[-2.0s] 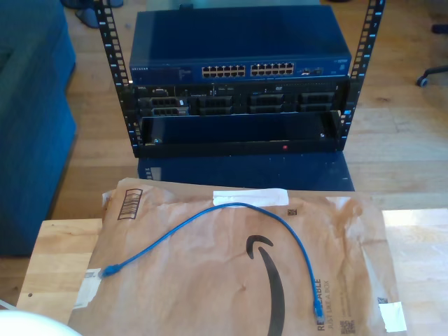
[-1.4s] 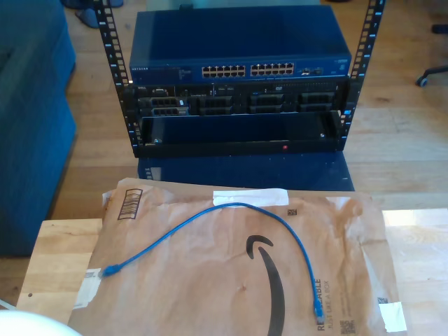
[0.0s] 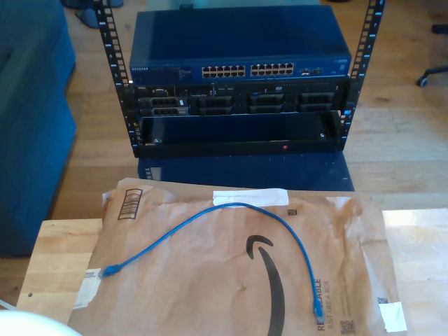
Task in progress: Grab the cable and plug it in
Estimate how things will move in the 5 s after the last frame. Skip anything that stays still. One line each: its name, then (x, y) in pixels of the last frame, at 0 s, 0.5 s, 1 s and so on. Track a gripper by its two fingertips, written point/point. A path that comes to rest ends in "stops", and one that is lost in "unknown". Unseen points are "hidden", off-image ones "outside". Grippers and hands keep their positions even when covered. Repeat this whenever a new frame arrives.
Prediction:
robot's left gripper: outside outside outside outside outside outside outside outside outside outside/(15, 312) (46, 330)/(56, 287)
robot's right gripper: outside outside outside outside outside outside outside outside outside (247, 216)/(266, 258) (148, 221)/(167, 258)

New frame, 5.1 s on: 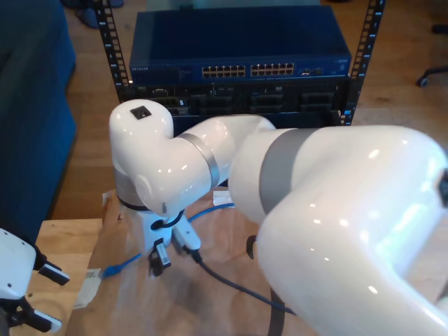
blue ethernet cable: (221, 240) (221, 240) (221, 241) (254, 240) (310, 236) (323, 231) (310, 227) (308, 227) (307, 227) (305, 227) (304, 228)
robot's left gripper: (52, 325)/(61, 283) (53, 324)/(62, 282) (53, 325)/(62, 282) (53, 323)/(62, 281) (126, 248)/(136, 211) (210, 165)/(219, 125) (214, 142)/(221, 115) (214, 150)/(224, 127) (219, 155)/(227, 135) (220, 155)/(225, 139) (221, 153)/(225, 141)
robot's right gripper: (138, 234)/(157, 270) (122, 237)/(138, 272) (133, 246)/(147, 276) (142, 254)/(143, 257) (254, 179)/(254, 183) (286, 172)/(286, 175) (272, 170)/(272, 174) (270, 169)/(270, 173) (269, 169)/(269, 173) (266, 171)/(266, 175) (262, 174)/(262, 177)

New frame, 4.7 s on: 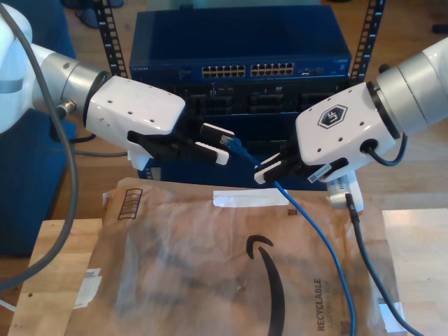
blue ethernet cable: (304, 228) (304, 228) (298, 231) (294, 232) (286, 227) (278, 222) (272, 220) stops
robot's left gripper: (220, 155)/(225, 140) (222, 152)/(225, 142) (221, 152)/(222, 148) (222, 157)/(224, 153) (189, 152)/(192, 152) (184, 154)/(188, 154) (174, 143)/(178, 144) stops
robot's right gripper: (262, 174)/(262, 177) (262, 174)/(262, 177) (260, 177)/(260, 180) (262, 145)/(265, 188) (301, 83)/(294, 146) (235, 100)/(238, 170) (197, 117)/(203, 189) (204, 107)/(208, 176) (197, 117)/(199, 166) (192, 128)/(194, 165) (191, 129)/(192, 159)

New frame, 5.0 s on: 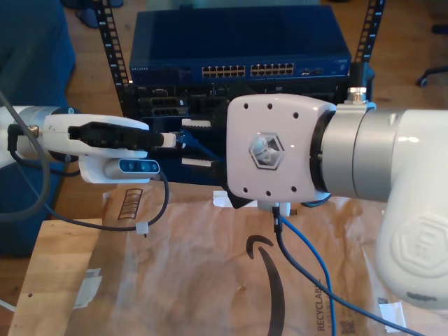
blue ethernet cable: (272, 220) (282, 217) (298, 210) (353, 195) (399, 189) (404, 185) (407, 185) (401, 189) (378, 192) (353, 196) (338, 197)
robot's left gripper: (172, 143)/(177, 144) (172, 145)/(177, 146) (127, 117)/(158, 123) (33, 199)/(55, 191) outside/(4, 332) outside outside outside outside stops
robot's right gripper: (191, 129)/(192, 159) (197, 126)/(196, 137) (199, 128)/(199, 136) (272, 79)/(271, 87) (347, 81)/(346, 88) (356, 79)/(355, 85) (360, 84)/(359, 90) (365, 86)/(364, 92) (317, 113)/(317, 119) (269, 115)/(271, 120) (252, 113)/(254, 118)

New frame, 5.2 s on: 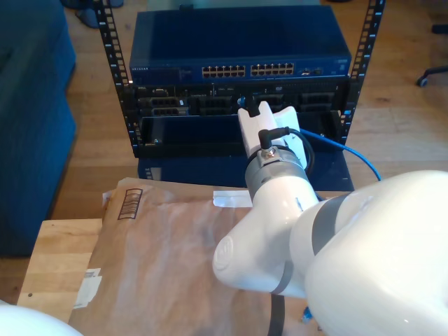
blue ethernet cable: (334, 195) (328, 193) (323, 191) (322, 183) (323, 183) (324, 179) (330, 177) (326, 172) (327, 171) stops
robot's right gripper: (249, 105)/(250, 109) (258, 121)/(260, 126) (258, 103)/(258, 108) (280, 87)/(279, 91) (294, 82)/(293, 86) (289, 80)/(288, 84) (300, 84)/(299, 88) (296, 79)/(294, 82) (296, 79)/(295, 83) (294, 75)/(293, 79) (298, 77)/(298, 80)

